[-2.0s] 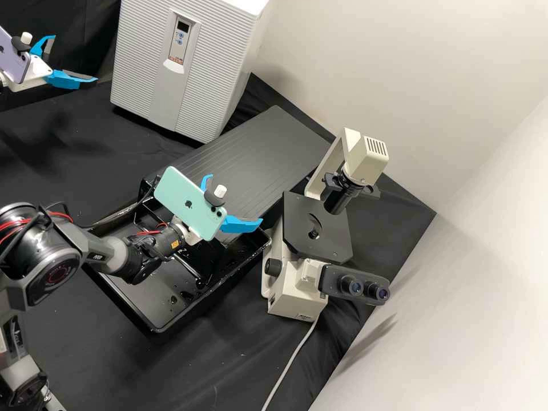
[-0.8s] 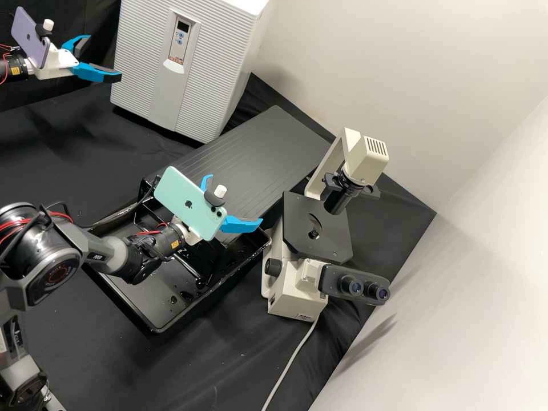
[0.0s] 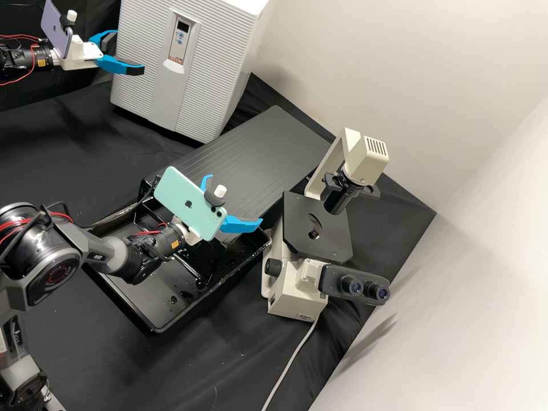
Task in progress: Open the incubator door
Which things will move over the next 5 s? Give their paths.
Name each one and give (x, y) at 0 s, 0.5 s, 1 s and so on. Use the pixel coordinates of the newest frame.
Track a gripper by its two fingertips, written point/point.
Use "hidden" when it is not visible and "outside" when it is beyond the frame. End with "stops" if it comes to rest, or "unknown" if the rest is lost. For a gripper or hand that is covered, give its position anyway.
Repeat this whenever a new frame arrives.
left gripper: (117, 32)/(144, 69) (121, 30)/(151, 67) (121, 32)/(150, 67) (121, 33)/(148, 66) (120, 33)/(145, 62) (120, 34)/(142, 58) (118, 34)/(135, 53) (117, 34)/(129, 48) (116, 33)/(122, 44) stops

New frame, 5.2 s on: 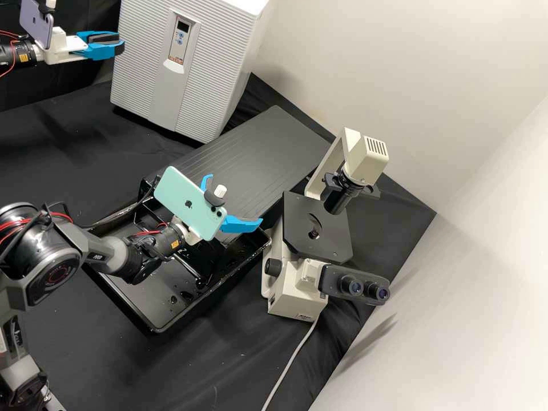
left gripper: (118, 33)/(124, 46) (116, 27)/(131, 45) (115, 21)/(137, 44) (115, 23)/(144, 50) (116, 25)/(148, 54) (121, 22)/(152, 50) (122, 21)/(156, 49) (123, 21)/(156, 48) (123, 23)/(155, 48) (123, 23)/(154, 46) (124, 24)/(151, 41)

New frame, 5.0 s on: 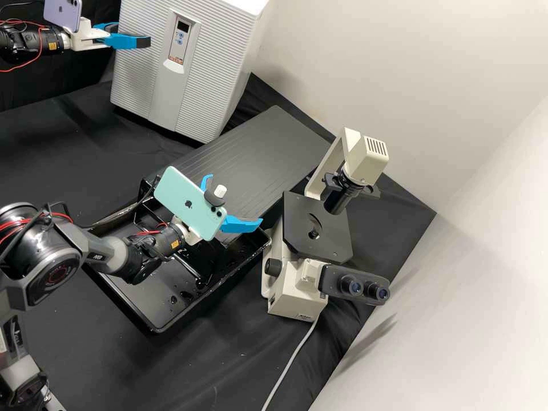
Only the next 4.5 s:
white ribbed incubator door: (179, 63) (179, 63) (178, 63) (177, 64) (176, 66) (176, 69) (184, 78) (192, 87) (197, 92) (197, 92)
left gripper: (124, 24)/(151, 41) (125, 24)/(148, 39) (125, 25)/(146, 39) (122, 28)/(142, 40) (118, 32)/(136, 44) (115, 39)/(131, 50) (113, 57)/(125, 68) (112, 76)/(120, 86) (94, 73)/(103, 84) (61, 44)/(77, 57)

